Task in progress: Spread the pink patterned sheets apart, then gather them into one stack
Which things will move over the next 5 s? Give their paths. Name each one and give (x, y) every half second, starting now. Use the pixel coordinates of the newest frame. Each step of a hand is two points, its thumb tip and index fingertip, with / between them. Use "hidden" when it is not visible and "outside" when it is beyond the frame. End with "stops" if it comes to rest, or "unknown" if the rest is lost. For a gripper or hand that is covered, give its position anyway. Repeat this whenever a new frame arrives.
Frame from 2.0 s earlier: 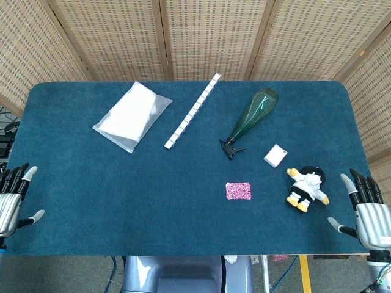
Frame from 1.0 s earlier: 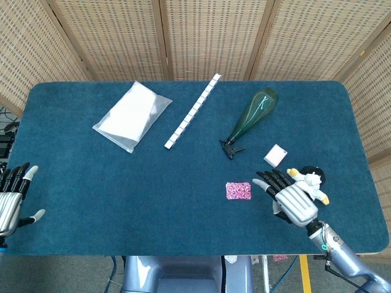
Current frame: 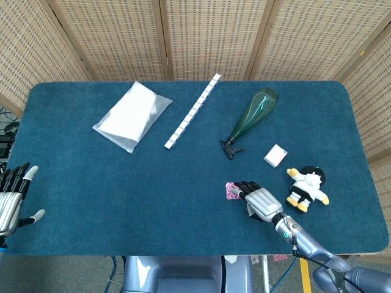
pink patterned sheet: (238, 190) (238, 193) (239, 203) (239, 219) stops
pink patterned sheet: (238, 190) (238, 191) (239, 195) (239, 197) (239, 197) (242, 198) (250, 203) (260, 210) (266, 216) stops
right robot hand: (249, 207)/(231, 190) (250, 212)/(232, 196) (252, 224)/(233, 209) (253, 235)/(233, 220) (248, 216)/(229, 198) (252, 215)/(234, 199) (263, 222)/(245, 206) (271, 226)/(254, 210) (269, 214)/(255, 196) (258, 201)/(248, 177) (246, 201)/(237, 176)

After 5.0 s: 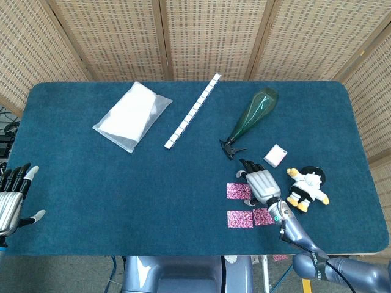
pink patterned sheet: (239, 191) (239, 191) (239, 191) (239, 191) (239, 191) (240, 192) (241, 193) (240, 197) (243, 208) (241, 218) (242, 219)
right robot hand: (246, 201)/(237, 176) (238, 198)/(232, 177) (238, 200)/(232, 179) (238, 200)/(232, 181) (238, 200)/(233, 183) (239, 201)/(234, 184) (240, 202)/(234, 185) (240, 206)/(234, 189) (243, 217)/(238, 199) (241, 225)/(236, 209) (242, 226)/(237, 210)

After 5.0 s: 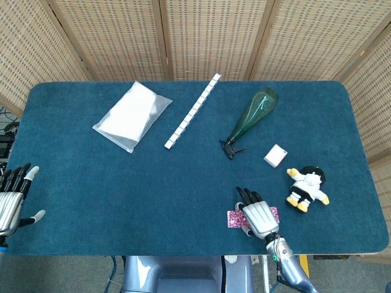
right robot hand: (242, 226)/(237, 210) (244, 231)/(238, 212) (245, 231)/(238, 210) (250, 229)/(242, 206) (261, 226)/(252, 205) (266, 226)/(257, 205) stops

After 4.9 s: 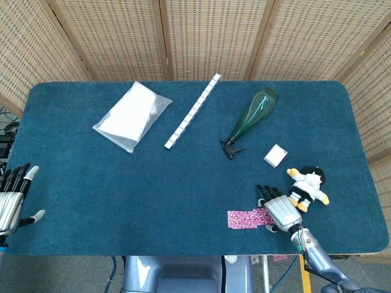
pink patterned sheet: (266, 216) (266, 216) (266, 216) (266, 216) (265, 216) (266, 215) (267, 213) (267, 211) (257, 213) (245, 217) (243, 218)
right robot hand: (266, 225)/(260, 206) (266, 225)/(260, 206) (266, 225)/(260, 206) (266, 225)/(260, 206) (266, 225)/(260, 206) (266, 224)/(260, 206) (268, 221)/(262, 204) (268, 220)/(262, 202) (258, 222)/(252, 204) (248, 225)/(241, 208) (244, 227)/(237, 209)

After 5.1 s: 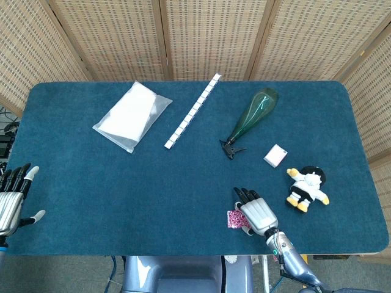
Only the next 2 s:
right robot hand: (243, 227)/(236, 209) (244, 228)/(237, 209) (245, 230)/(238, 210) (257, 219)/(252, 198) (304, 211)/(315, 168)

